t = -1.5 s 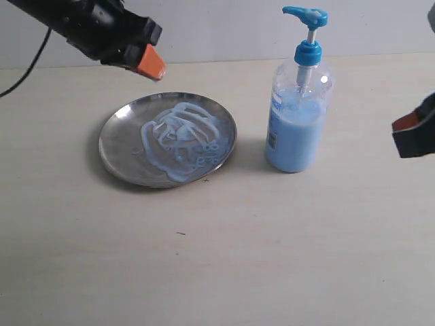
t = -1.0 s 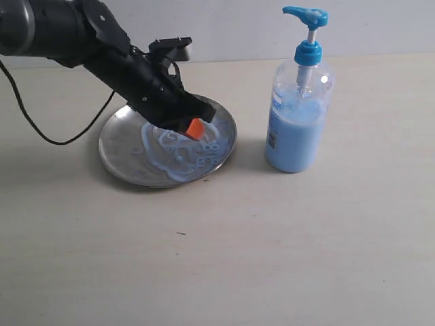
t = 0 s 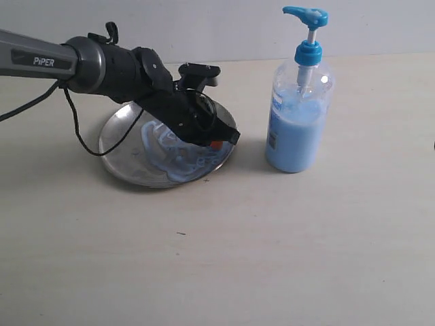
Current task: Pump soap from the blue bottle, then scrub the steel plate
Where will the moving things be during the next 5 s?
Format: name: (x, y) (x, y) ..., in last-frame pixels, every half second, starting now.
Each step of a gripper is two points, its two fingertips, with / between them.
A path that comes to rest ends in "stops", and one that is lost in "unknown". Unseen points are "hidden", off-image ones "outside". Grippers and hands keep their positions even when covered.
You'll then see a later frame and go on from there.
robot's left gripper: (224, 145)/(224, 145) (223, 155)/(223, 156) (215, 140)/(215, 140) (216, 160)/(216, 160) (210, 142)/(210, 142) (221, 157)/(221, 157) (203, 147)/(203, 147) (225, 151)/(226, 151) (212, 162)/(212, 162) (202, 142)/(203, 142) (217, 142)/(218, 142)

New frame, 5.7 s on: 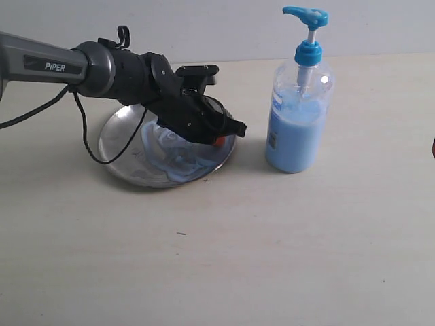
robot's left gripper: (226, 144)/(226, 144) (217, 139)/(217, 139) (190, 167)/(190, 167) (218, 149)/(219, 149) (194, 147)/(194, 148) (222, 143)/(223, 143) (196, 155)/(196, 155) (221, 151)/(222, 151) (200, 154)/(201, 154) (221, 154)/(221, 154) (211, 157)/(211, 157)

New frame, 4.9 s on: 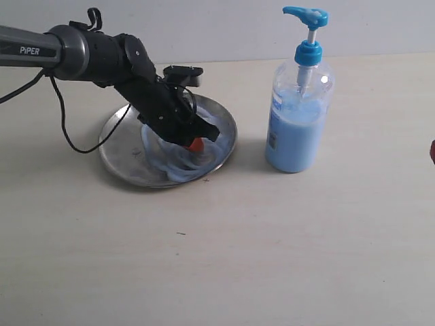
robot's left gripper: (204, 152)/(204, 152) (223, 139)/(224, 139) (218, 156)/(218, 156) (220, 148)/(220, 149) (217, 156)/(218, 156) (221, 141)/(221, 141) (215, 154)/(215, 154) (225, 145)/(226, 145) (210, 144)/(211, 145) (218, 163)/(218, 163) (201, 113)/(202, 113)
robot's right gripper: (433, 149)/(434, 149) (433, 149)/(433, 149) (432, 150)/(433, 149) (430, 150)/(431, 150) (430, 150)/(431, 150) (430, 150)/(431, 150) (430, 150)/(431, 150) (430, 150)/(430, 150) (430, 150)/(430, 150) (430, 150)/(430, 150) (430, 138)/(430, 138)

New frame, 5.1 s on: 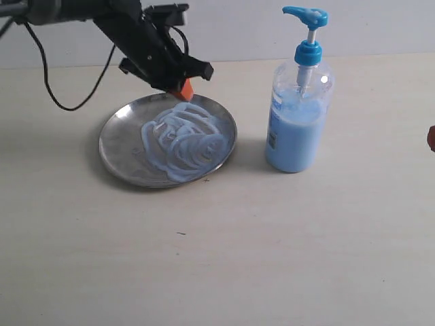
robot's left gripper: (192, 94)/(192, 94) (132, 68)/(133, 68) (58, 14)/(58, 14) outside outside outside outside outside outside outside outside
robot's right gripper: (430, 135)/(430, 135) (426, 126)/(427, 126) (426, 124)/(427, 124) (434, 120)/(434, 120) outside outside stops

